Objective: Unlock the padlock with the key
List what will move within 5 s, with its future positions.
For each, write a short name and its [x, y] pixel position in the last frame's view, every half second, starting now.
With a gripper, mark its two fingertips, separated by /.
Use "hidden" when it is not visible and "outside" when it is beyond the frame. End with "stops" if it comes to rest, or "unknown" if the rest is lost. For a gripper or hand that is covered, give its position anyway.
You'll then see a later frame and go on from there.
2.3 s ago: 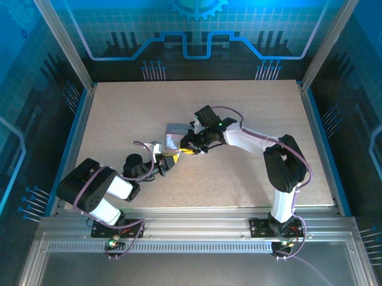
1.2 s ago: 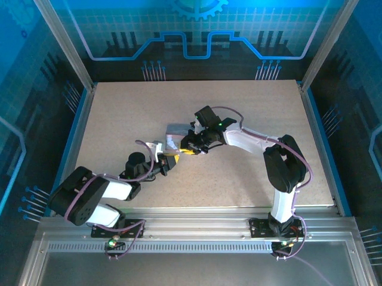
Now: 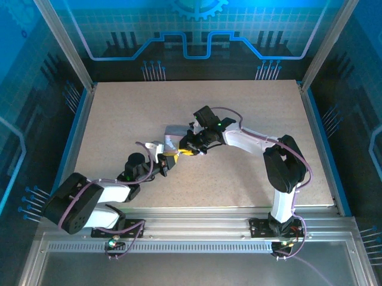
blue and pink tin box: [184, 141] [186, 140] [188, 139] [190, 139] [192, 140] [192, 140] [192, 139] [192, 139] [192, 140] [192, 140] [189, 140]
small blue padlock: [180, 150] [181, 150] [183, 153] [184, 156] [187, 159] [187, 159] [186, 158] [186, 158] hidden hidden [183, 159]
small metal key: [178, 153] [179, 153] [181, 156] [183, 160] [184, 161] [185, 161] [184, 161] [184, 161] hidden hidden [180, 161]
robot's left gripper: [176, 155]/[176, 155] [178, 154]/[178, 154] [181, 157]/[181, 157] [182, 161]/[182, 161] [183, 162]/[183, 162] [183, 163]/[183, 163] [183, 163]/[183, 163] [183, 162]/[183, 162] [184, 163]/[184, 163] [187, 165]/[187, 165] [184, 160]/[191, 168]
robot's right gripper: [179, 151]/[182, 152] [180, 150]/[182, 152] [180, 151]/[185, 154] [178, 154]/[187, 159] [181, 159]/[191, 163] [185, 158]/[187, 159] [185, 158]/[187, 159] [185, 158]/[187, 159] [185, 158]/[188, 159] [188, 159]/[190, 160] [182, 157]/[184, 158]

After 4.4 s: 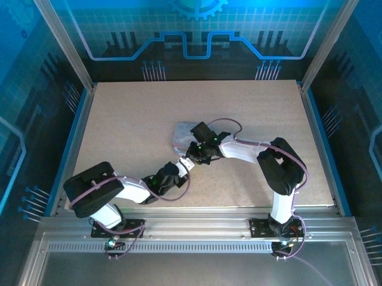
robot's left gripper: [187, 165]/[187, 165] [185, 161]/[191, 168] [174, 160]/[181, 162] [178, 165]/[181, 166] [176, 163]/[178, 163] [176, 162]/[178, 162] [178, 161]/[180, 161] [180, 161]/[180, 161] [179, 158]/[179, 158] [183, 161]/[183, 161] [192, 167]/[192, 167]
robot's right gripper: [188, 159]/[190, 160] [183, 158]/[185, 159] [182, 159]/[184, 160] [182, 158]/[184, 159] [182, 158]/[184, 159] [182, 158]/[184, 159] [182, 158]/[184, 159] [182, 158]/[184, 159] [180, 156]/[182, 157] [183, 157]/[185, 158] [192, 163]/[194, 164]

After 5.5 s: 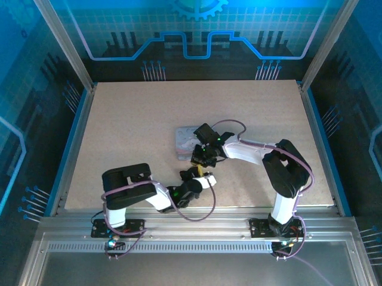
small metal key: [195, 167] hidden hidden [184, 166] stops
robot's left gripper: [198, 168]/[198, 168] [190, 164]/[197, 172] [171, 161]/[179, 164] [178, 165]/[181, 165] [179, 165]/[182, 165] [180, 165]/[183, 166] [181, 168]/[184, 168] [181, 167]/[183, 167] [182, 166]/[183, 166] stops
robot's right gripper: [194, 163]/[196, 164] [185, 159]/[187, 160] stops

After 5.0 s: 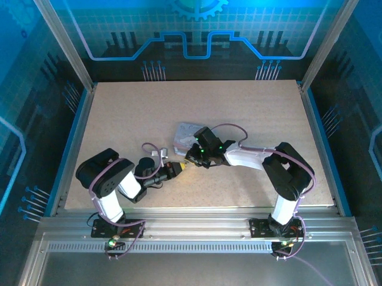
small blue padlock: [187, 160] [187, 160] [189, 163] [189, 163] [189, 163] [188, 162] [188, 162] [190, 164] [193, 167] stops
small metal key: [185, 164] [184, 164] [186, 167] [187, 166] [187, 166] [186, 166] [187, 167] [189, 168] [191, 171] stops
robot's left gripper: [184, 165]/[184, 165] [182, 164]/[183, 164] [177, 167]/[180, 166] [181, 164]/[184, 163] [185, 165]/[187, 164] [186, 166]/[186, 166] [186, 167]/[186, 167] [187, 167]/[187, 167] [191, 170]/[191, 170] [188, 173]/[188, 173] [189, 174]/[189, 174]
robot's right gripper: [187, 160]/[189, 161] [187, 158]/[189, 159] [189, 161]/[191, 162] [189, 161]/[191, 162] [189, 161]/[191, 162] [190, 162]/[190, 162] [188, 160]/[192, 163] [184, 159]/[191, 164] [188, 163]/[194, 166] [189, 165]/[200, 171] [190, 168]/[198, 172]

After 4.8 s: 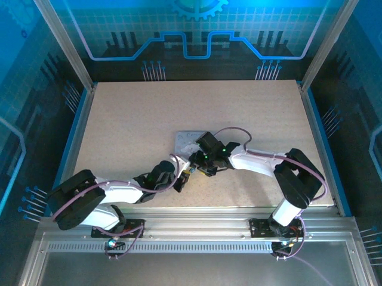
blue and pink tin box: [195, 148] [195, 148] [195, 148] [195, 147] [199, 145] [207, 143] stops
small blue padlock: [192, 169] [192, 169] [192, 169] [193, 169] [200, 166] [214, 163] [216, 162] [217, 162] [220, 157] [226, 155] [217, 159]
small metal key: [189, 173] [189, 173] [189, 173] [190, 173] [196, 172] [210, 168] [212, 167] [213, 166] [216, 161] [222, 159] [215, 164]
robot's left gripper: [189, 173]/[189, 173] [188, 173]/[188, 173] [189, 173]/[189, 173] [190, 173]/[190, 173] [184, 171]/[190, 175] [182, 172]/[188, 175] [186, 172]/[191, 175] [184, 172]/[190, 175] [183, 172]/[188, 175] [181, 172]/[187, 175] [166, 159]/[177, 163]
robot's right gripper: [190, 166]/[200, 171] [191, 169]/[195, 171] [189, 167]/[195, 170] [193, 168]/[193, 168] [200, 166]/[200, 166] [216, 162]/[216, 162] [217, 161]/[217, 161] [220, 160]/[220, 160] [222, 156]/[222, 156] [225, 156]/[225, 156] [229, 157]/[229, 157]

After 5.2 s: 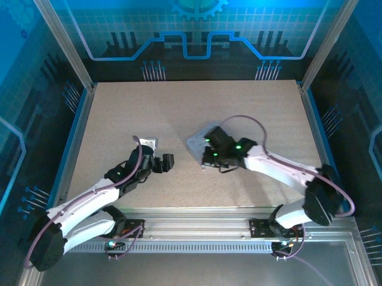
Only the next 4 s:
small blue padlock: [204, 163] [166, 172] stops
small metal key: [203, 169] [167, 179] [169, 178] stops
robot's left gripper: [152, 155]/[170, 156] [132, 162]/[154, 158] [130, 163]/[151, 159] [130, 162]/[152, 159] [131, 146]/[154, 148] [127, 141]/[149, 143] [125, 137]/[146, 137] [124, 133]/[144, 133] [124, 133]/[144, 133]
robot's right gripper: [207, 160]/[207, 160] [166, 173]/[166, 173] [165, 170]/[173, 170] [167, 152]/[185, 148] [203, 133]/[225, 129] [247, 137]/[269, 137] [254, 132]/[275, 132] [250, 135]/[270, 134] [251, 132]/[271, 131]

